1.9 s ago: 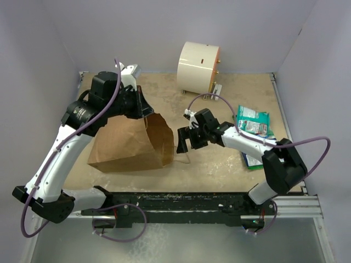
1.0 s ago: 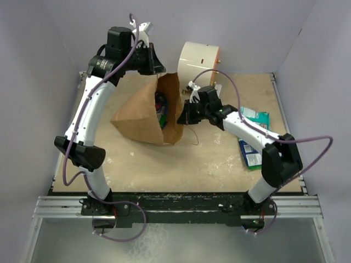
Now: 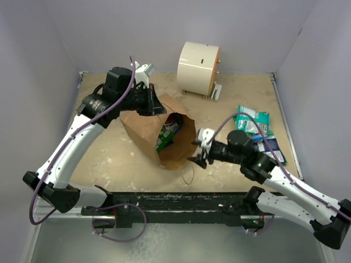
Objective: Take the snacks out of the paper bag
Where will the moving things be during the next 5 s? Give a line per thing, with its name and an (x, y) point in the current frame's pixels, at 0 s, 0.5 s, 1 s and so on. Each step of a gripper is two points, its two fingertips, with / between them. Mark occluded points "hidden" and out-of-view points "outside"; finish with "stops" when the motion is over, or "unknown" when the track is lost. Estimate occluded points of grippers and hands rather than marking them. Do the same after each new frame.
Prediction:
brown paper bag: (160, 131) (158, 133) (157, 134) (154, 131) (151, 129) (148, 127) (145, 131) (142, 134) stops
green snack packet: (167, 135) (163, 137) (160, 139) hidden hidden hidden hidden hidden (156, 141) (180, 139) (228, 128)
dark blue snack packet: (166, 136) hidden hidden hidden hidden hidden hidden hidden hidden (150, 140) (150, 140)
dark blue snack packet: (171, 126) hidden hidden hidden hidden hidden hidden hidden hidden (152, 129) (152, 130)
robot's left gripper: (166, 111)/(166, 111) (168, 113)/(168, 113) (169, 116)/(169, 116) (172, 116)/(172, 116) (172, 119)/(172, 119) (169, 125)/(169, 125) (168, 126)/(168, 126) (166, 124)/(166, 124) (156, 112)/(156, 112) (149, 108)/(149, 108) (144, 110)/(144, 110)
robot's right gripper: (186, 157)/(190, 144) (173, 158)/(171, 150) (164, 150)/(163, 140) (159, 153)/(158, 139) (154, 144)/(154, 132) (147, 128)/(151, 117) (145, 131)/(148, 118) (144, 126)/(144, 126) (160, 129)/(160, 129) (190, 118)/(190, 118) (244, 119)/(244, 119)

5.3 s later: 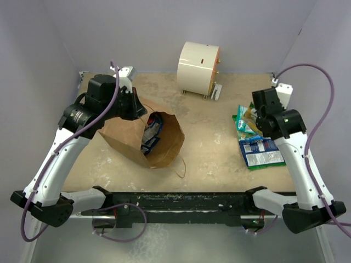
green snack packet: (254, 122) (272, 137) (271, 142) (264, 145) (257, 152) stops
dark blue snack packet: (149, 140) (147, 144) (146, 146) (146, 146) (146, 146) (147, 147) (145, 147) hidden hidden hidden (152, 153)
dark blue snack packet: (151, 131) (150, 135) (149, 136) (149, 136) (149, 138) (150, 139) hidden hidden hidden hidden (150, 141)
robot's left gripper: (147, 111)/(147, 111) (155, 119)/(155, 119) (153, 117)/(153, 117) (154, 117)/(154, 117) (154, 119)/(154, 119) (156, 123)/(156, 123) (156, 122)/(156, 122) (155, 119)/(155, 119) (156, 122)/(156, 122) (154, 122)/(154, 122) (152, 120)/(152, 120)
robot's right gripper: (270, 123)/(270, 123) (299, 138)/(299, 138) (289, 137)/(289, 137) (261, 142)/(270, 140) (239, 147)/(249, 138) (194, 152)/(194, 136) (158, 155)/(155, 145) (151, 155)/(147, 147) (147, 152)/(145, 148) (144, 142)/(144, 142) (154, 141)/(154, 141)

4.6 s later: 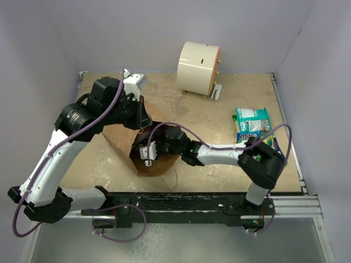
dark blue snack packet: hidden (152, 153) (183, 138) (228, 125) hidden hidden (265, 138) (258, 142) stops
robot's right gripper: (145, 141)/(145, 141) (156, 139)/(156, 139) (183, 125)/(183, 125) (245, 109)/(245, 109) (285, 123)/(285, 123) (280, 129)/(280, 129) (265, 136)/(265, 136) (245, 143)/(246, 142) (229, 139)/(236, 132) (191, 148)/(193, 137) (159, 166)/(157, 155)

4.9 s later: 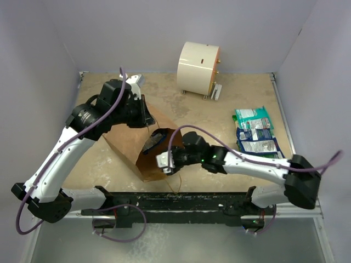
dark blue snack packet: (153, 141) hidden hidden hidden hidden hidden (167, 154) (215, 142) (259, 132) stops
robot's left gripper: (155, 121)/(155, 121) (156, 124)/(156, 124) (156, 125)/(156, 125) (156, 128)/(156, 128) (154, 126)/(154, 126) (153, 120)/(153, 120) (155, 118)/(155, 118) (154, 118)/(154, 118) (159, 121)/(159, 121) (163, 129)/(163, 129) (162, 130)/(162, 130)
robot's right gripper: (161, 166)/(158, 155) (151, 157)/(148, 148) (148, 153)/(146, 144) (144, 141)/(143, 137) (145, 136)/(145, 136) (149, 148)/(149, 148) (169, 149)/(169, 149) (210, 126)/(210, 126) (244, 117)/(244, 117) (248, 116)/(248, 116) (245, 125)/(245, 125)

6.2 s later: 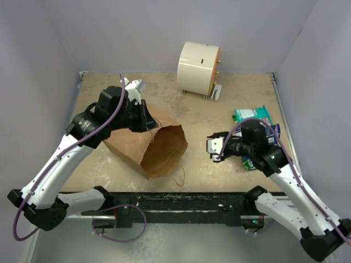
brown paper bag: (147, 142) (145, 142) (143, 142) (138, 146) (132, 150) (131, 153) (133, 154) (135, 155) (138, 158) (134, 157) (134, 156)
robot's left gripper: (158, 124)/(158, 124) (153, 121)/(153, 121) (154, 123)/(154, 123) (158, 123)/(158, 123) (162, 123)/(162, 123) (155, 123)/(155, 123) (171, 113)/(171, 113) (163, 135)/(163, 135) (155, 145)/(155, 145) (159, 141)/(159, 141) (158, 139)/(158, 139)
robot's right gripper: (206, 150)/(206, 137) (168, 164)/(165, 151) (148, 155)/(147, 144) (135, 147)/(144, 130) (127, 146)/(136, 130) (148, 158)/(149, 139) (140, 175)/(138, 160) (150, 167)/(153, 151) (143, 168)/(141, 152) (139, 161)/(142, 146) (134, 162)/(136, 148)

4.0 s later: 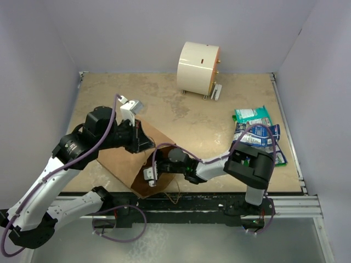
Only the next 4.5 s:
brown paper bag: (138, 158) (134, 157) (134, 156) (135, 159) (139, 161) (141, 158) (145, 149) (147, 145) (145, 152) (137, 153)
robot's left gripper: (155, 145)/(155, 145) (159, 140)/(159, 140) (158, 139)/(158, 139) (162, 141)/(162, 141) (173, 131)/(173, 131) (160, 135)/(160, 135) (150, 129)/(150, 129) (145, 132)/(145, 132) (151, 142)/(151, 142) (155, 141)/(155, 141)
robot's right gripper: (142, 168)/(140, 152) (139, 161)/(142, 147) (133, 162)/(135, 147) (124, 159)/(128, 141) (119, 161)/(123, 143) (130, 146)/(131, 145) (146, 141)/(146, 141) (160, 149)/(160, 149) (160, 152)/(160, 152) (142, 161)/(147, 148)

